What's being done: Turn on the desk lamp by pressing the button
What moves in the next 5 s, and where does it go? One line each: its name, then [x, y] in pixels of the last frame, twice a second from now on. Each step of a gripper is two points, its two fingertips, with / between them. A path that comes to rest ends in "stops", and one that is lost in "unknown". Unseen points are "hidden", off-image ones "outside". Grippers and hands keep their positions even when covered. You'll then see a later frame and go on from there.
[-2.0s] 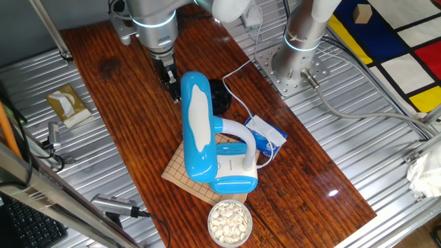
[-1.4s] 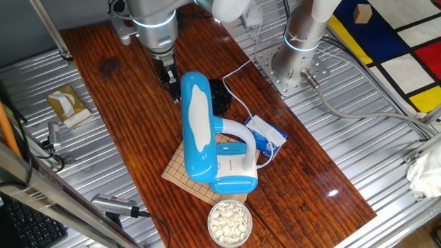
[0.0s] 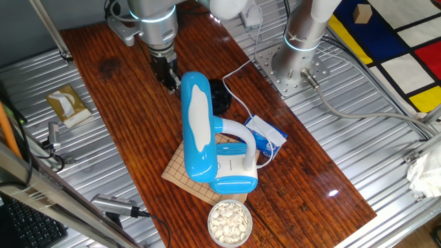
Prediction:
gripper: [171, 91]/[170, 91] [169, 91]/[169, 91] [152, 97]/[152, 97] [136, 102]/[136, 102] [128, 106]/[128, 106] [134, 116]/[134, 116] [146, 124]/[146, 124] [153, 129]/[153, 129] [158, 130]/[158, 130] stops

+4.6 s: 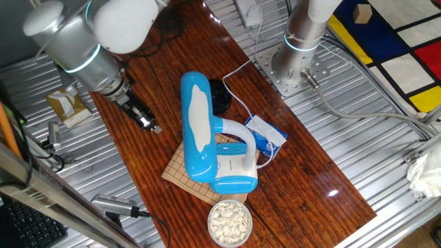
gripper: [159, 130]/[159, 130] [158, 130]/[158, 130] [159, 129]/[159, 129] [159, 129]/[159, 129] [160, 129]/[160, 129] [162, 133]/[162, 133] [177, 142]/[177, 142] [184, 153]/[184, 153] [193, 156]/[193, 156] [199, 158]/[199, 158] [202, 160]/[202, 160]

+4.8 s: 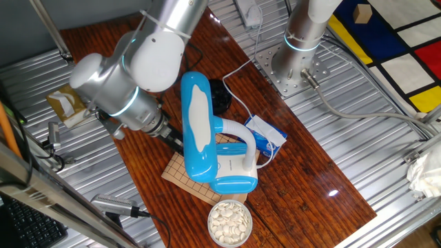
gripper: [201, 159]/[201, 159] [203, 162]/[203, 162] [206, 164]/[206, 164] [211, 164]/[211, 164] [214, 164]/[214, 164] [215, 165]/[215, 165] [216, 166]/[216, 166] [216, 166]/[216, 166] [216, 166]/[216, 166] [209, 159]/[209, 159] [193, 150]/[193, 150]

